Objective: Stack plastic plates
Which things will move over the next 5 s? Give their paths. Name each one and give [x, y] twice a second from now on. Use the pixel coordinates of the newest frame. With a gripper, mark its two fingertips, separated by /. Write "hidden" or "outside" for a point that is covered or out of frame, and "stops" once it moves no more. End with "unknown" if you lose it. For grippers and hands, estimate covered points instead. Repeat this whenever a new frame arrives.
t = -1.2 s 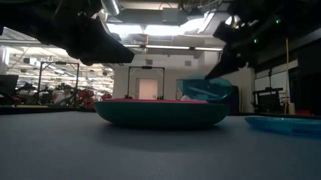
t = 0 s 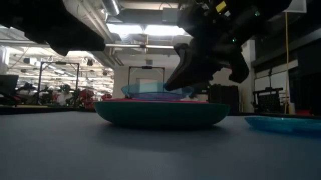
bright translucent blue plate: [291, 126] [291, 126] [291, 126] [291, 126] [291, 126] [291, 126] [289, 122] [288, 118] [278, 94] [263, 95] [205, 78]
robot's left gripper: [105, 47]/[104, 43] [106, 48]/[104, 44] [106, 48]/[105, 44] [107, 47]/[106, 43] [113, 53]/[114, 49] [115, 53]/[115, 50] stops
robot's right gripper: [167, 90]/[167, 90] [169, 91]/[169, 91] [169, 93]/[166, 90] [222, 48]/[211, 51] [276, 95]/[269, 97] [289, 121]/[285, 122] [285, 127]/[282, 128] [278, 125]/[278, 125] [254, 77]/[254, 77] [245, 75]/[245, 75] [201, 74]/[201, 74]

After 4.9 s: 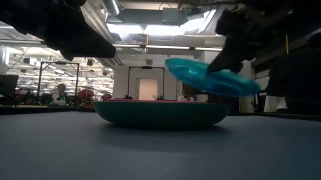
bright translucent blue plate: [213, 78] [176, 81] [157, 89] hidden hidden hidden hidden hidden hidden hidden hidden
robot's left gripper: [115, 55]/[116, 52] [115, 56]/[115, 53] [114, 56]/[115, 53] [114, 57]/[115, 54] [120, 43]/[121, 39] [123, 31]/[122, 27] [108, 35]/[106, 31] [93, 43]/[93, 43] [85, 44]/[85, 44] stops
robot's right gripper: [210, 73]/[210, 73] [178, 70]/[178, 70] [166, 89]/[166, 89] [168, 95]/[169, 97] [187, 55]/[186, 60] [211, 39]/[208, 45] [234, 40]/[233, 41] [247, 49]/[247, 50] [250, 60]/[250, 60] [251, 62]/[251, 63] [251, 62]/[251, 63]

